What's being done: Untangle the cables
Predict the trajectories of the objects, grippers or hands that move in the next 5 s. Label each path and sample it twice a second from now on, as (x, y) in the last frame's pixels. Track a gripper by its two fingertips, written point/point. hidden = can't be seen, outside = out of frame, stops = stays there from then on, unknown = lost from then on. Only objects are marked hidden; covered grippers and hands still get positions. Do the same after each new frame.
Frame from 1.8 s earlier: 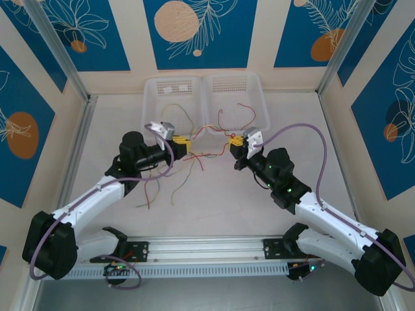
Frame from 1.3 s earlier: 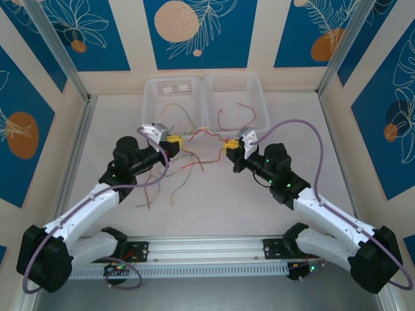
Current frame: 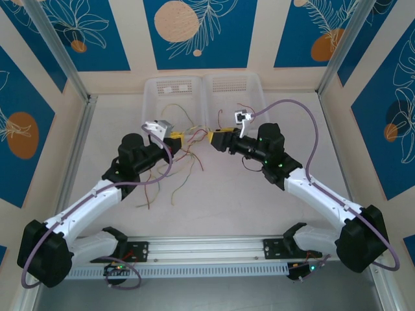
short yellow-green cable: (192, 135) (189, 133) (186, 130) (183, 126) (180, 122) (179, 120) (153, 118) (156, 109) (169, 97) (180, 103) (180, 110)
kinked red cable: (195, 141) (196, 137) (197, 133) (198, 129) (199, 126) (224, 118) (251, 114) stops
robot's left gripper: (183, 136)/(183, 136) (181, 134)/(181, 134) (182, 134)/(182, 134) (178, 132)/(178, 132) (156, 127)/(156, 127) (142, 127)/(142, 127) (134, 126)/(134, 126) (139, 116)/(139, 116) (152, 96)/(152, 96) (165, 96)/(165, 96) (161, 100)/(174, 104)
robot's right gripper: (209, 133)/(217, 131) (200, 139)/(206, 139) (188, 136)/(195, 137) (191, 133)/(191, 133) (216, 130)/(216, 130) (247, 124)/(247, 124) (269, 123)/(269, 123) (269, 120)/(269, 120) (271, 121)/(271, 121) stops

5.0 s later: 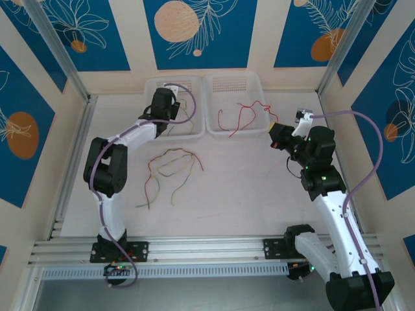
kinked red cable: (254, 113) (251, 112) (240, 100) (233, 102) (231, 105) (233, 108) stops
curved red cable: (167, 167) (167, 167) (167, 167) (167, 167) (167, 167) (167, 167) (167, 167) (170, 165) (181, 151) (183, 144) (185, 138)
long yellow-green cable: (169, 175) (169, 175) (169, 175) (169, 175) (169, 175) (169, 175) (169, 175) (172, 173) (181, 159) (184, 152) (187, 145)
robot's left gripper: (161, 99)/(174, 103) (156, 108)/(170, 112) (171, 128)/(187, 136) (169, 142)/(187, 149) (150, 149)/(171, 152) (166, 150)/(184, 154) (183, 167)/(199, 174) (191, 173)/(194, 174) (192, 161)/(192, 161) (191, 157)/(191, 157) (191, 157)/(191, 157)
robot's right gripper: (272, 123)/(272, 123) (270, 122)/(270, 122) (259, 104)/(259, 104) (246, 100)/(246, 100) (236, 104)/(246, 107) (234, 119)/(249, 119) (226, 144)/(240, 144) (225, 135)/(239, 135) (220, 140)/(234, 138) (212, 144)/(223, 140) (207, 147)/(217, 143)

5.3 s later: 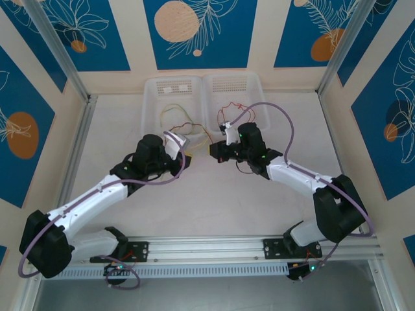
curved red cable: (187, 134) (198, 128) (209, 122) (227, 129) (255, 132) (262, 132) (255, 135) (256, 135) (253, 135) (243, 139) (232, 143)
long yellow-green cable: (189, 141) (191, 137) (193, 133) (192, 134) (196, 137) (203, 133) (205, 128) (204, 136) (199, 144) (188, 149) (178, 154)
robot's left gripper: (192, 157)/(192, 157) (180, 154)/(180, 154) (155, 149)/(155, 149) (121, 153)/(121, 153) (99, 160)/(99, 160) (111, 157)/(111, 157) (144, 145)/(157, 147) (155, 141)/(175, 151) (166, 137)/(182, 151) (191, 123)/(204, 144) (199, 115)/(210, 137)
robot's right gripper: (208, 147)/(209, 147) (223, 136)/(224, 136) (247, 128)/(247, 128) (267, 125)/(267, 125) (280, 127)/(281, 127) (289, 126)/(289, 126) (252, 126)/(252, 126) (256, 119)/(256, 119) (247, 122)/(247, 122) (223, 136)/(223, 135) (217, 141)/(217, 141)

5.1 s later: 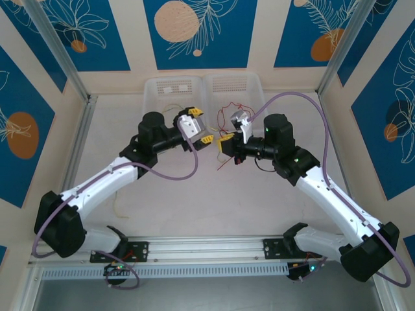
curved red cable: (230, 144) (243, 157) (250, 135) (267, 131) (266, 134) (243, 133) (243, 135) (244, 134) (240, 131) (241, 130) (244, 128)
long yellow-green cable: (176, 155) (188, 164) (192, 158) (188, 155) (186, 152) (183, 147) (185, 146) stops
robot's left gripper: (203, 115)/(213, 135) (212, 127)/(213, 128) (203, 130)/(203, 131) (193, 129)/(194, 130) (185, 130)/(186, 131) (182, 120)/(182, 120) (182, 118)/(182, 118) (182, 118)/(183, 118) (182, 116)/(183, 117) (182, 115)/(183, 116) (180, 113)/(180, 114)
robot's right gripper: (217, 142)/(217, 142) (226, 133)/(226, 132) (263, 117)/(263, 117) (285, 123)/(285, 123) (290, 131)/(290, 131) (225, 139)/(233, 136) (253, 126)/(271, 123) (260, 139)/(267, 147) (241, 142)/(249, 144) (243, 142)/(250, 142) (252, 140)/(252, 140)

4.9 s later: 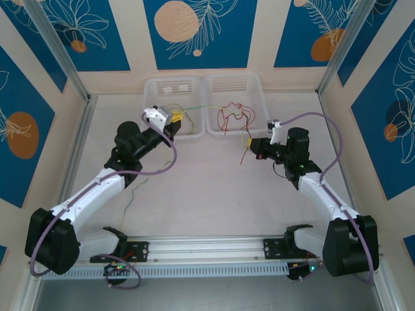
curved red cable: (241, 129) (255, 122) (256, 142) (288, 139) (297, 135) (350, 152) (307, 129) (276, 106) (255, 99) (236, 95) (230, 113)
long yellow-green cable: (185, 142) (184, 149) (182, 151) (178, 147) (175, 144) (151, 138) (174, 130) (172, 136) (170, 138) (168, 139) (174, 141)
robot's left gripper: (180, 114)/(181, 114) (171, 119)/(172, 120) (167, 123)/(168, 123) (154, 117)/(154, 117) (147, 113)/(148, 114) (124, 111)/(125, 111) (118, 81)/(118, 81) (121, 83)/(121, 83) (118, 86)/(118, 87) (121, 89)/(122, 89) (132, 91)/(133, 91)
robot's right gripper: (249, 140)/(249, 140) (281, 136)/(281, 136) (297, 142)/(297, 142) (345, 153)/(345, 153) (364, 147)/(364, 147) (380, 152)/(380, 152) (341, 130)/(341, 130) (305, 99)/(305, 99) (276, 74)/(276, 74) (253, 69)/(260, 70) (247, 77)/(269, 75)

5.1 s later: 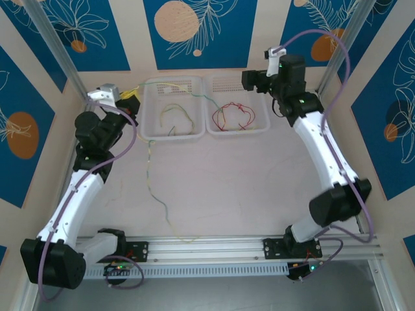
long yellow-green cable: (174, 141) (173, 146) (177, 152) (180, 156) (182, 149) (184, 147) (188, 149) (193, 154) (198, 158) (204, 147) (211, 124)
robot's left gripper: (135, 91)/(135, 91) (162, 95)/(162, 96) (161, 89)/(161, 90) (165, 85)/(166, 85) (162, 81)/(162, 81) (161, 82)/(161, 82) (162, 82)/(162, 83) (165, 102)/(165, 103) (170, 127)/(170, 127) (199, 129)/(199, 129) (211, 137)/(218, 143)
robot's right gripper: (247, 73)/(272, 71) (199, 107)/(213, 85) (185, 122)/(186, 122) (172, 124)/(173, 123) (172, 137)/(174, 135) (182, 138)/(186, 131) (166, 140)/(169, 136) (187, 123)/(187, 123) (197, 121)/(197, 121) (206, 108)/(206, 108) (216, 93)/(216, 93)

